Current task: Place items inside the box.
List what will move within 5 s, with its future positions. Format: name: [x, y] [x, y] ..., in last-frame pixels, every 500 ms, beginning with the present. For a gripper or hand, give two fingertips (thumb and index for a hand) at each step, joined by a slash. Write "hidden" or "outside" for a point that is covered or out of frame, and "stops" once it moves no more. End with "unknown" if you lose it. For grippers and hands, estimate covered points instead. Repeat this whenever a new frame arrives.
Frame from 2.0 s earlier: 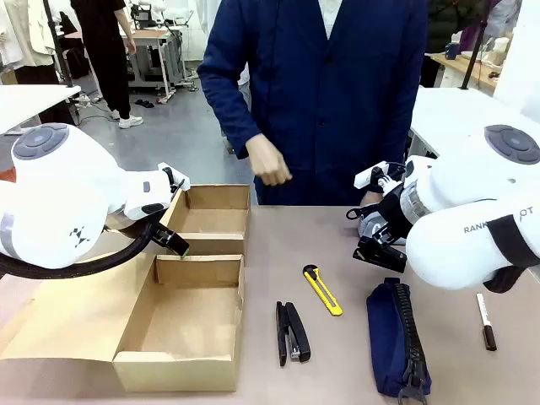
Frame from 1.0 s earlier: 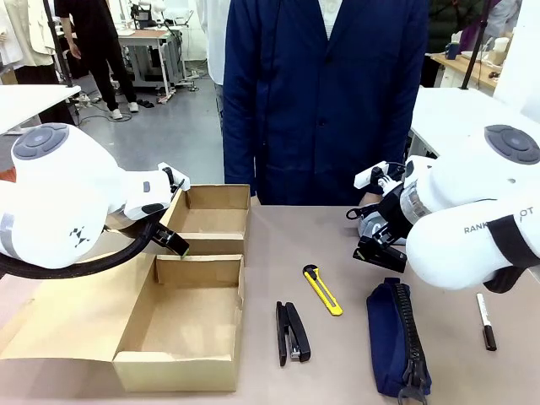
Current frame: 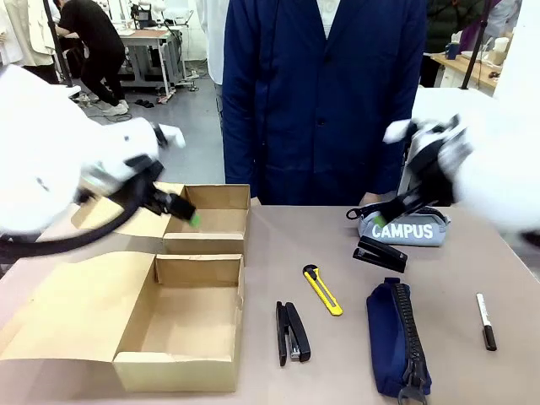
white marker with black cap: [486, 321] [486, 321] [486, 321] [486, 321] [486, 321] [484, 321] [464, 283] [390, 200] [278, 167] [217, 186] [198, 213]
hand on the left: [261, 206]/[255, 216] [261, 206]/[255, 216] [261, 206]/[255, 216] [260, 206]/[254, 216] [258, 206]/[252, 216] [256, 206]/[250, 216] outside [289, 173]/[288, 190] [281, 159]/[279, 179] [235, 173]/[229, 184] [247, 175]/[244, 186]
hand on the right: [360, 206]/[366, 215] [360, 206]/[366, 215] [360, 206]/[366, 215] [369, 211]/[376, 222] [410, 239]/[422, 254] [446, 270]/[463, 290] [444, 264]/[459, 289] [382, 186]/[387, 208] [322, 159]/[320, 170] [335, 183]/[335, 191] [343, 199]/[347, 208]
robot's left gripper: [198, 227]/[168, 214] [77, 155]/[67, 175] outside outside outside stops
robot's right gripper: [407, 213]/[375, 227] outside outside outside outside outside outside outside outside outside outside/[524, 276]

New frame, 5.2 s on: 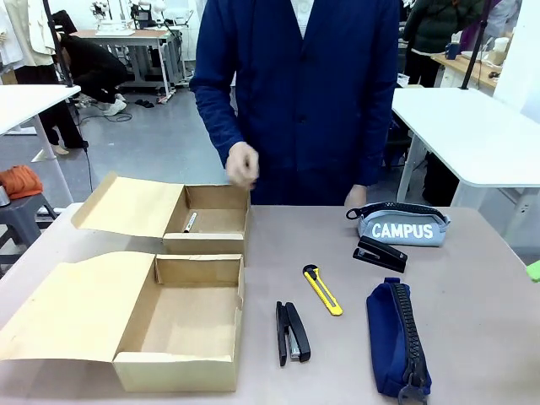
black stapler: [292, 333] [292, 333] [292, 333] [292, 333] [292, 333] [292, 333] [292, 333] [293, 324] [283, 265] [219, 182] [207, 216]
navy pencil case: [398, 340] [398, 340] [398, 340] [398, 340] [399, 340] [401, 340] [403, 341] [404, 342] [409, 338] [427, 322] [403, 325]
hand on the left: [252, 175]/[250, 186] outside outside outside outside [292, 188]/[292, 203] [315, 282]/[314, 311] [314, 312]/[312, 346] [299, 253]/[291, 285] [230, 173]/[221, 193] [216, 217]/[206, 227]
hand on the right: [346, 206]/[351, 214] [343, 206]/[349, 214] [341, 206]/[348, 215] [342, 208]/[348, 216] [343, 208]/[350, 216] [354, 207]/[360, 215] [361, 204]/[366, 212] [360, 201]/[365, 210] [360, 203]/[366, 212] stops
robot's right gripper: outside/[533, 277] [465, 314]/[426, 303] [436, 340]/[388, 337] [423, 337]/[376, 336] [404, 347]/[392, 347] [405, 348]/[393, 348] [401, 350]/[398, 350] [403, 350]/[400, 350] [404, 349]/[401, 348] [420, 329]/[416, 329] [421, 333]/[417, 333]

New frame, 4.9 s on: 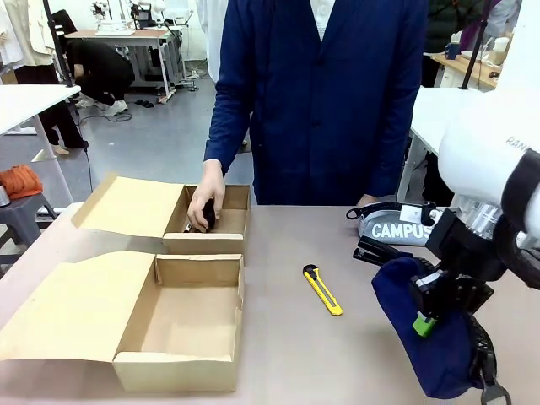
navy pencil case: [433, 327] [283, 317] [192, 306] [189, 295] [191, 300] [195, 314] [197, 315] [203, 314] stops
hand on the left: [217, 217]/[206, 227] [214, 216]/[205, 225] [213, 216]/[205, 224] outside outside outside outside outside outside [284, 191]/[278, 202] [327, 253]/[317, 264]
robot's right gripper: [424, 333]/[420, 333] [313, 306]/[310, 305] [184, 309]/[180, 308] [189, 290]/[185, 289] [203, 285]/[200, 284] [202, 313]/[199, 312] [219, 310]/[180, 303] [219, 309]/[179, 301] [232, 298]/[178, 292] [258, 307]/[202, 301] [257, 285]/[202, 270]

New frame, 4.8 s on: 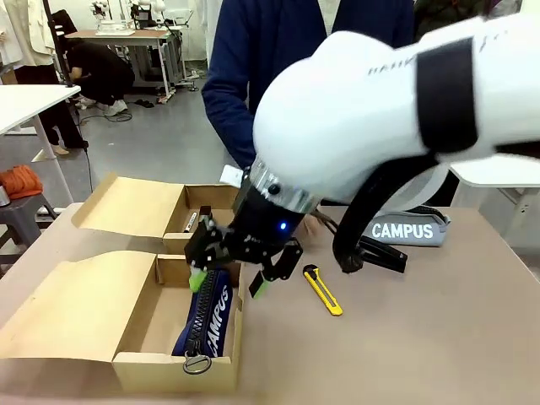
yellow utility knife: [322, 290] [322, 290] hidden [192, 203] [192, 212] [191, 220] [194, 222] stops
gray pencil case: [402, 224] [402, 224] [402, 224] [402, 224] [402, 224] [402, 224] [402, 224] [402, 224] [374, 203] [346, 181] [307, 180]
hand on the left: [320, 224]/[314, 238] [337, 296]/[321, 304] outside [195, 202]/[190, 207] [198, 206]/[192, 215] [200, 208]/[191, 221] [240, 188]/[235, 200] [286, 193]/[278, 197] [298, 174]/[297, 179] [311, 155]/[316, 162] [295, 155]/[296, 161]
hand on the right: outside [364, 202]/[369, 212] [361, 205]/[367, 213] [362, 206]/[369, 215] [363, 207]/[370, 215] [363, 206]/[370, 215] [358, 206]/[366, 215] [349, 205]/[359, 213] [344, 189]/[352, 199] [339, 173]/[345, 185] [344, 177]/[348, 188]
robot's right gripper: [250, 296]/[195, 287] [261, 292]/[206, 275] [255, 295]/[201, 278] [314, 228]/[282, 186] outside outside outside outside outside outside [527, 284]/outside

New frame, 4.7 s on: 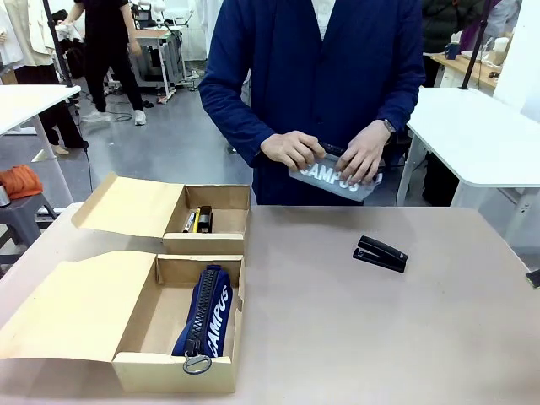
gray pencil case: [334, 172] [288, 185] [242, 198] [228, 211] stops
black stapler: [381, 255] [381, 255] [381, 255] [381, 255] [381, 255] [381, 255] [381, 255] [384, 256] [396, 254] [404, 250] [410, 247]
hand on the left: [316, 147]/[324, 155] [281, 161]/[278, 165] [247, 174]/[231, 175] [241, 193]/[223, 198] [247, 198]/[237, 213] [250, 186]/[241, 198] [254, 169]/[247, 174] outside outside outside [234, 185]/[226, 192]
hand on the right: [337, 167]/[342, 179] [348, 183]/[353, 194] [358, 199]/[364, 208] [359, 206]/[366, 214] [355, 206]/[362, 214] [351, 206]/[358, 214] [346, 206]/[354, 214] [339, 206]/[347, 214] [340, 205]/[347, 214] [333, 198]/[339, 206] [324, 189]/[329, 196]
robot's right gripper: [532, 285]/outside [533, 281]/outside [480, 254]/[480, 230] [409, 233]/[393, 226] [400, 234]/[383, 236] [390, 251]/[374, 263] [376, 265]/[374, 267] [378, 263]/[373, 268] [385, 264]/[381, 266] [411, 259]/[405, 257] [406, 260]/[401, 258]

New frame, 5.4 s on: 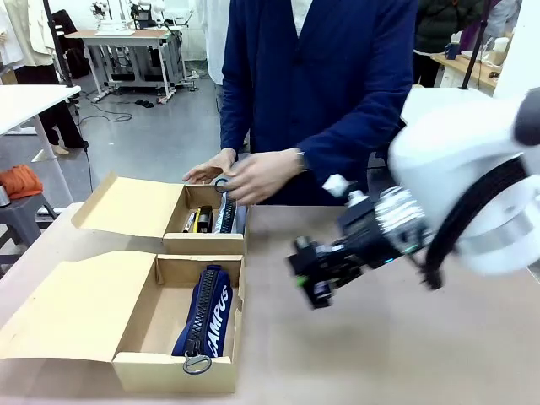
black stapler: [311, 273] [293, 277] [310, 243] [330, 262] [391, 310] [431, 327] [424, 307] [391, 296] [364, 300] [237, 307] [213, 313]
cardboard box with hinged lid: [171, 215] [172, 213] [204, 205] [208, 212] [208, 217] stops
hand on the left: [207, 181]/[183, 179] [210, 182]/[171, 180] [212, 176]/[183, 169] [218, 166]/[203, 171] [248, 182]/[231, 182] [251, 187]/[233, 192] [256, 191]/[237, 196] [242, 177]/[235, 181] outside outside outside
hand on the right: [224, 174]/[219, 189] [172, 205]/[161, 224] [176, 215]/[159, 219] [238, 214]/[223, 224] [237, 210]/[229, 234] [243, 223]/[236, 244] [242, 227]/[235, 243] [279, 183]/[273, 197] [329, 203]/[336, 209] outside outside
robot's right gripper: [309, 282]/[302, 280] [259, 309]/[251, 308] [299, 246]/[291, 241] [309, 279]/[300, 275] [393, 330]/[381, 329] [435, 359]/[421, 359] [409, 325]/[398, 323] [376, 315]/[367, 312] [349, 321]/[342, 318] [224, 341]/[217, 339] [200, 336]/[192, 334]

